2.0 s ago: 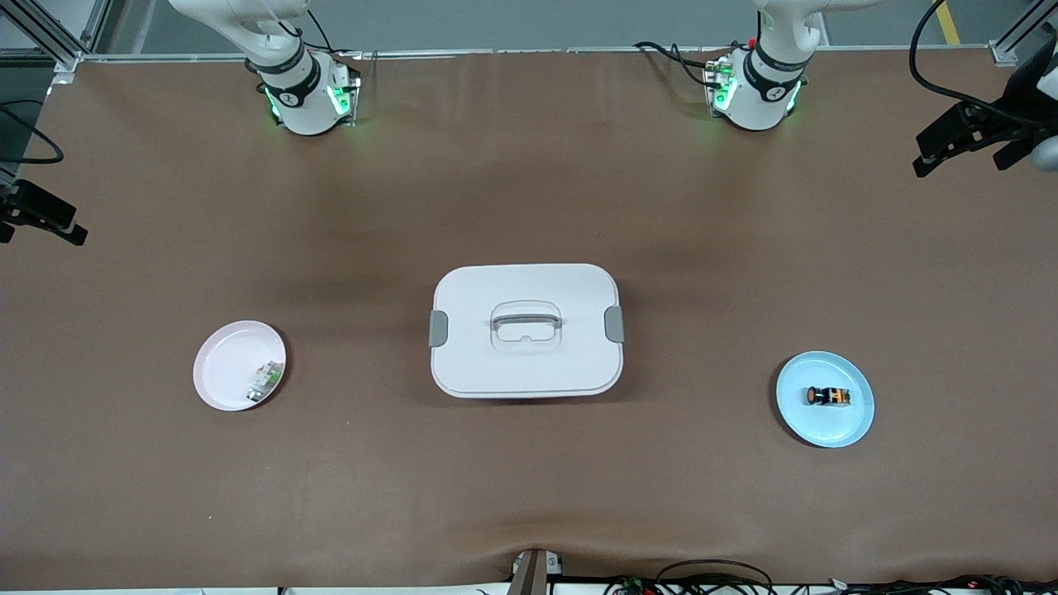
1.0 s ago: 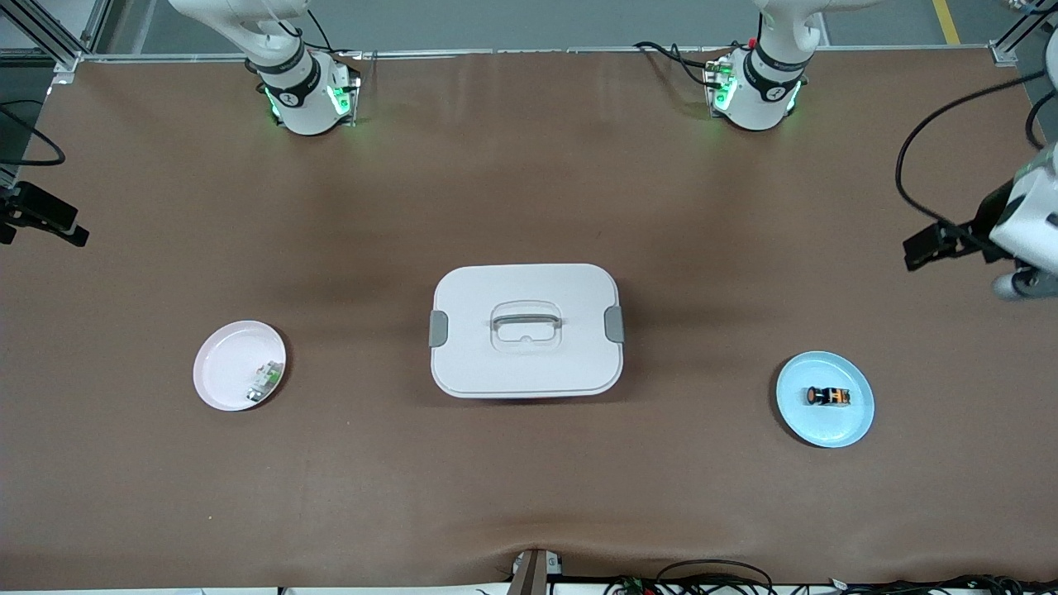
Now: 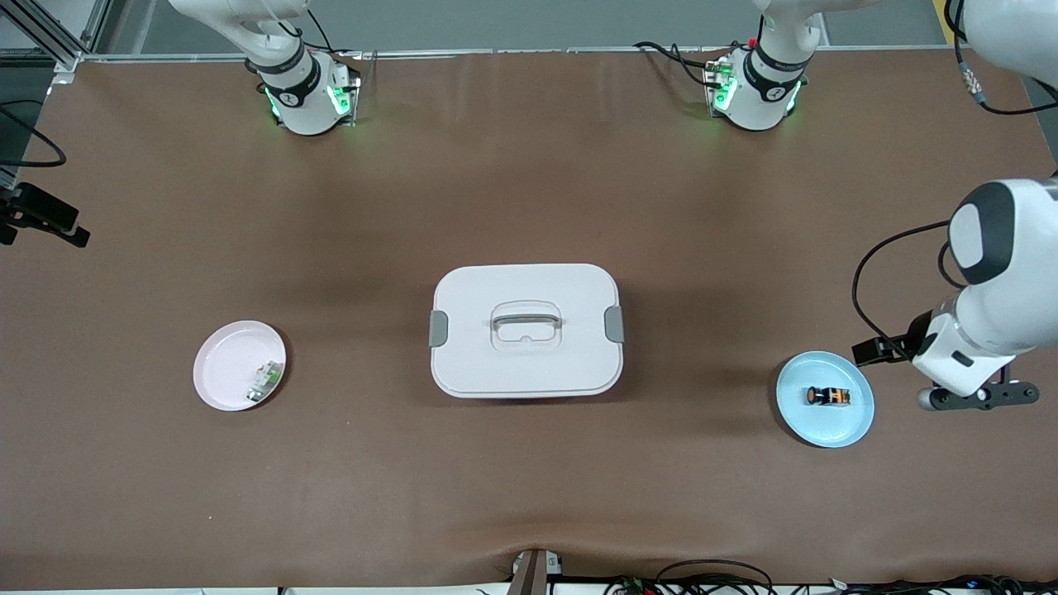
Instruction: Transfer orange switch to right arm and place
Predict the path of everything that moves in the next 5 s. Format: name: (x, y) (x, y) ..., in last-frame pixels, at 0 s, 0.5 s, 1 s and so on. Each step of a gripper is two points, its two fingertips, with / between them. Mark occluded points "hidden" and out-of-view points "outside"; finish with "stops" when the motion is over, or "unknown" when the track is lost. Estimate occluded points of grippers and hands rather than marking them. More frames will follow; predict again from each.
orange and black switch: (828, 397) (828, 397) (828, 397) (828, 397) (828, 397) (828, 397) (828, 397) (831, 398) (841, 392) (809, 367) (755, 340)
robot's left gripper: (860, 361)/(917, 356) (851, 384)/(903, 379) (833, 390)/(882, 389) (820, 393)/(867, 395) (816, 396)/(862, 398) (811, 397)/(855, 399) (813, 398)/(846, 399) (817, 404)/(852, 406) (827, 397)/(864, 397) (802, 374)/(839, 368) (744, 348)/(779, 335)
robot's right gripper: (17, 238)/(84, 241) (17, 239)/(85, 241) (17, 239)/(85, 241) (17, 239)/(85, 241) (17, 239)/(85, 241) (17, 239)/(85, 241) (17, 239)/(85, 241) (17, 239)/(85, 241) (19, 239)/(86, 241) (32, 243)/(99, 243) (107, 264)/(171, 260)

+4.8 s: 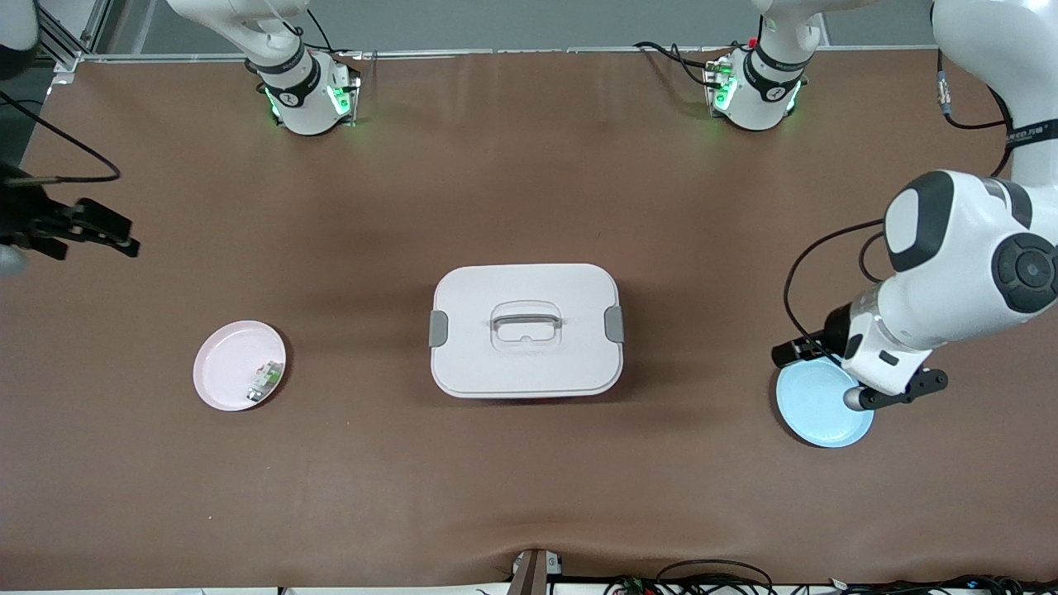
orange and black switch: (792, 354) (715, 325) (639, 296) (597, 266) (561, 236) (536, 216) stops
robot's left gripper: (779, 360)/(816, 350) (705, 336)/(737, 318) (629, 299)/(656, 273) (578, 267)/(599, 233) (549, 247)/(565, 208) (531, 239)/(544, 199) (524, 235)/(537, 193) stops
robot's right gripper: (66, 253)/(133, 250) (146, 263)/(208, 257) (257, 243)/(310, 240) (337, 251)/(381, 248) (387, 234)/(420, 230) (442, 221)/(476, 218) (470, 193)/(505, 200) (482, 189)/(519, 190) (494, 196)/(531, 195) (496, 204)/(533, 204) (501, 209)/(539, 211)

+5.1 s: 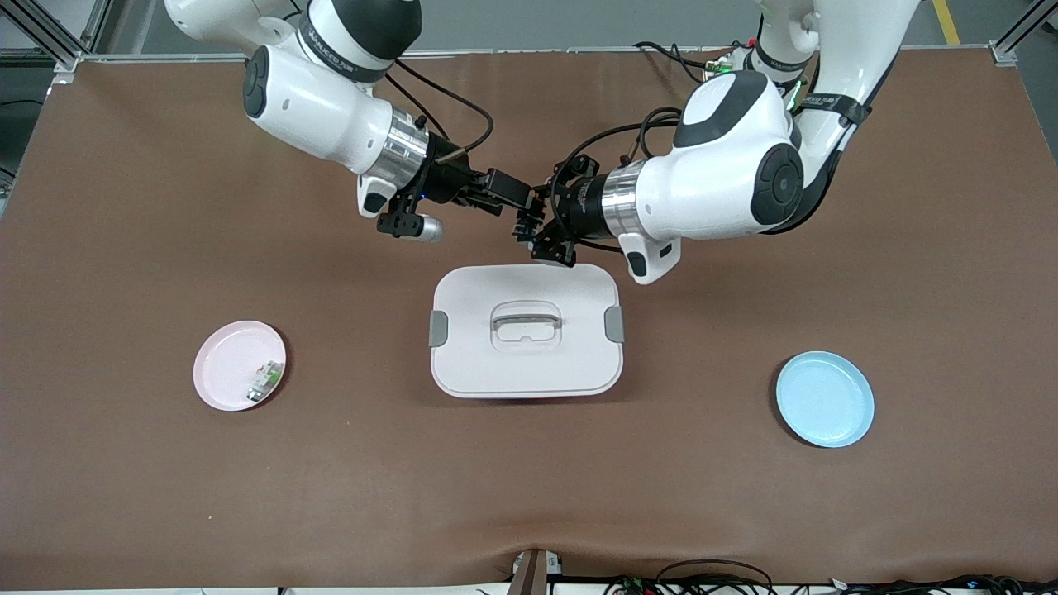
orange and black switch: (529, 217) (529, 218) (526, 220) (522, 223) (519, 225) (453, 244) (385, 264) (301, 291) (233, 317) (210, 348) (212, 354)
robot's left gripper: (523, 238)/(534, 195) (523, 238)/(534, 195) (519, 239)/(530, 195) (518, 240)/(529, 197) (520, 252)/(533, 193) (526, 259)/(538, 199) (550, 280)/(558, 218) (586, 309)/(592, 250) (671, 363)/(671, 305) (754, 397)/(765, 343) (833, 402)/(858, 357)
robot's right gripper: (503, 209)/(540, 211) (510, 209)/(548, 209) (527, 211)/(548, 211) (529, 212)/(546, 212) (525, 216)/(541, 217) (492, 224)/(509, 222) (372, 259)/(393, 249) (279, 293)/(298, 277) (212, 323)/(229, 304) (193, 362)/(205, 342) (197, 374)/(205, 354)

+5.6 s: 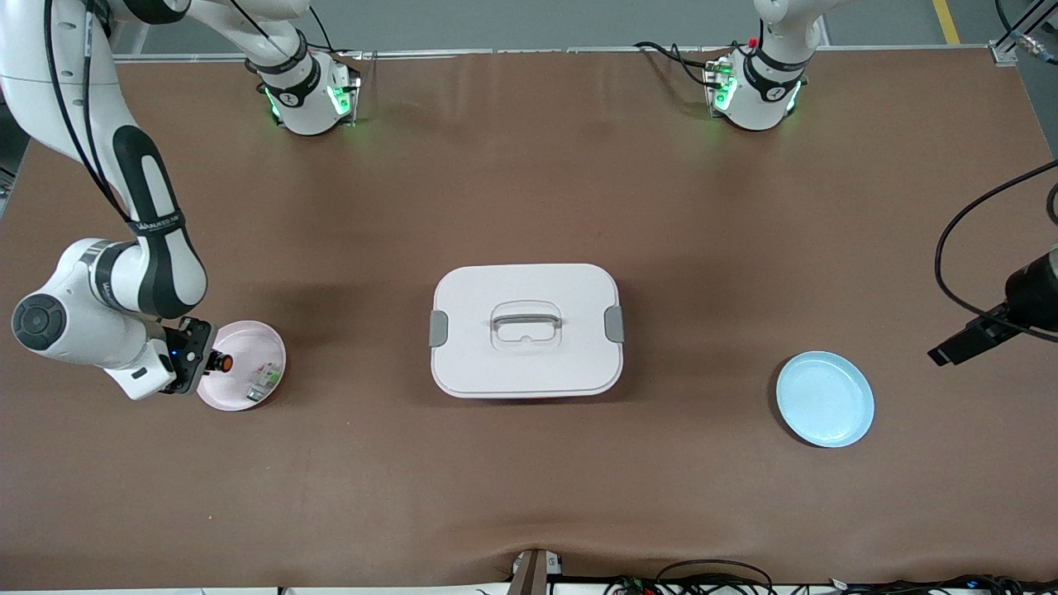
robot's left gripper: (937, 357)/(984, 326) (969, 289)/(1037, 270) (960, 215)/(1031, 199) (954, 203)/(1024, 188) (952, 201)/(1024, 189) (948, 200)/(1021, 188) (947, 198)/(1019, 185) (946, 197)/(1018, 185) (945, 196)/(1017, 184) (943, 195)/(1015, 183) (932, 193)/(1004, 183)
robot's right gripper: (202, 371)/(209, 352) (208, 373)/(215, 355) (213, 374)/(220, 356) (214, 375)/(221, 355) (208, 386)/(222, 344) (205, 383)/(224, 342) (199, 370)/(230, 338) (186, 361)/(228, 343) (183, 357)/(228, 352) (180, 356)/(226, 359) (156, 337)/(207, 338)

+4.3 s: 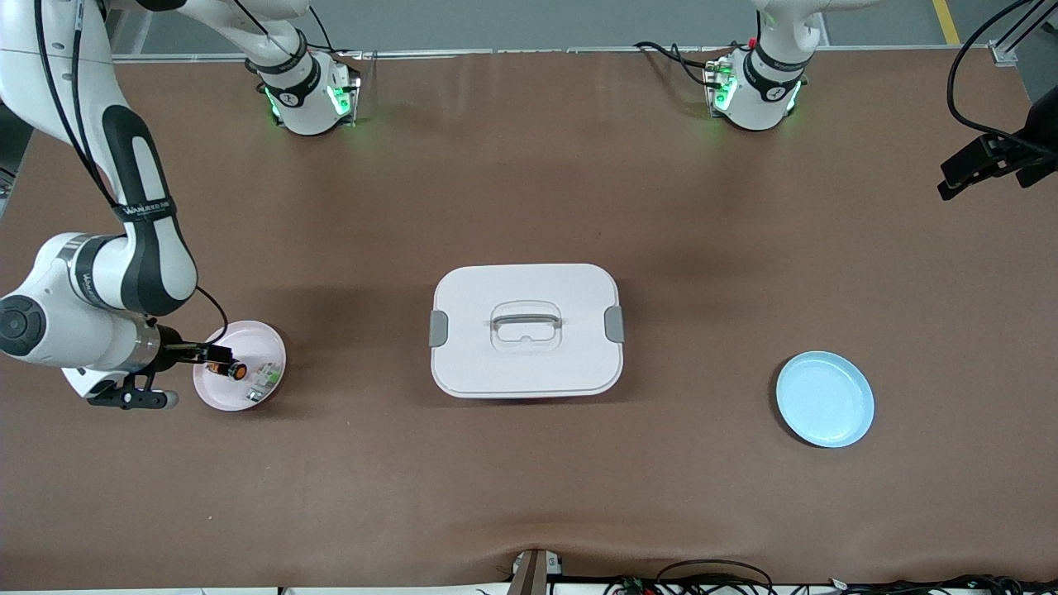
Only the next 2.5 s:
robot's left gripper: (943, 195)/(1015, 183) (938, 194)/(1011, 183) (907, 186)/(981, 180) (901, 185)/(975, 180) (895, 182)/(968, 179) (901, 172)/(974, 170)
robot's right gripper: (180, 355)/(226, 358) (167, 344)/(216, 346) (139, 318)/(192, 319) (103, 267)/(160, 268) (76, 239)/(136, 240) (36, 235)/(102, 236)

